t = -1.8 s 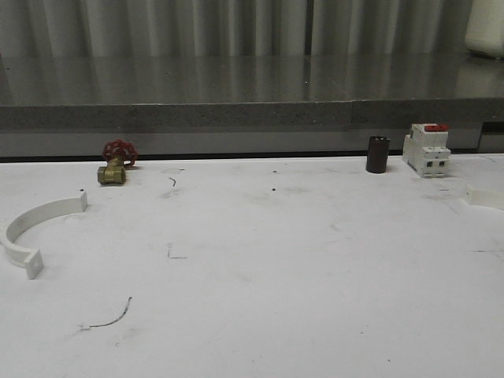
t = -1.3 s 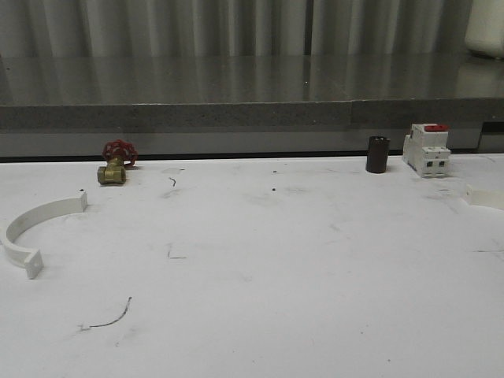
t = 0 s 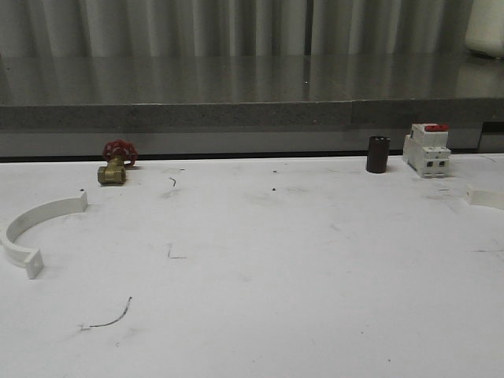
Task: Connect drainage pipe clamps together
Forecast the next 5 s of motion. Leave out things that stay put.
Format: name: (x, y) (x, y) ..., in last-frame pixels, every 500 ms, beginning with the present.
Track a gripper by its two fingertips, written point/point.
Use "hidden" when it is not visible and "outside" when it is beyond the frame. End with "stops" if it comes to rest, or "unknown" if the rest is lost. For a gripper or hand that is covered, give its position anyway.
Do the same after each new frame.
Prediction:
white half-ring pipe clamp: (42, 234) (42, 234) (42, 234) (42, 234) (42, 234) (42, 233) (65, 192) (155, 152) (202, 178) (249, 203) (285, 223)
robot's left gripper: outside outside outside outside outside/(16, 210) outside/(31, 239) (12, 219)/(27, 219) (151, 142)/(166, 142) (251, 196)/(268, 196) (247, 220)/(264, 220) (247, 225)/(263, 224)

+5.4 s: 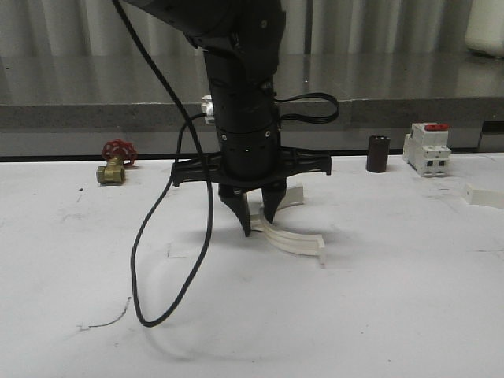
robot's left gripper: (249, 228)/(267, 228) (244, 226)/(279, 225) (234, 65)/(267, 69) outside outside outside stops

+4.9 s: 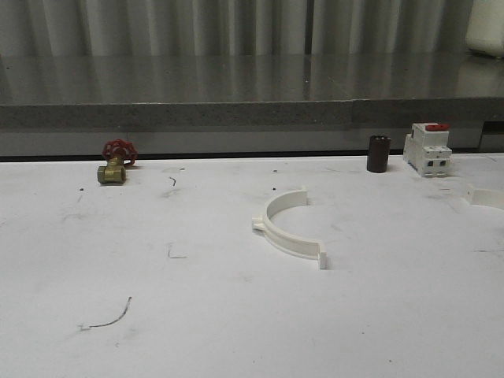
white half-ring pipe clamp: (502, 219) (502, 218) (475, 178) (416, 106) (391, 111) (375, 165) (354, 205) (345, 220) (344, 223) stops
robot's right gripper: outside outside outside (426, 80)/(446, 80) (420, 109)/(444, 108) (399, 170)/(421, 170) (371, 205)/(392, 206) (362, 213)/(382, 215) (362, 223)/(382, 224) stops

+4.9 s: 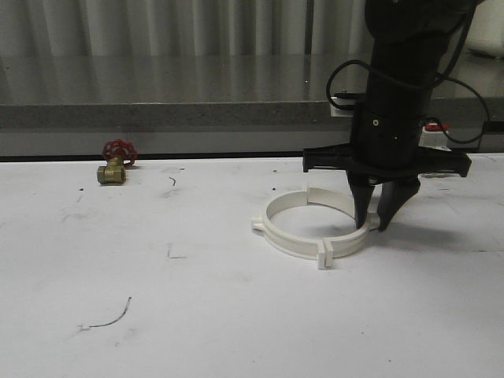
robot's right gripper: (361, 224)/(381, 225) (361, 224)/(381, 225) (353, 221)/(384, 224) (378, 109)/(407, 105) (471, 18)/(502, 17) outside stops

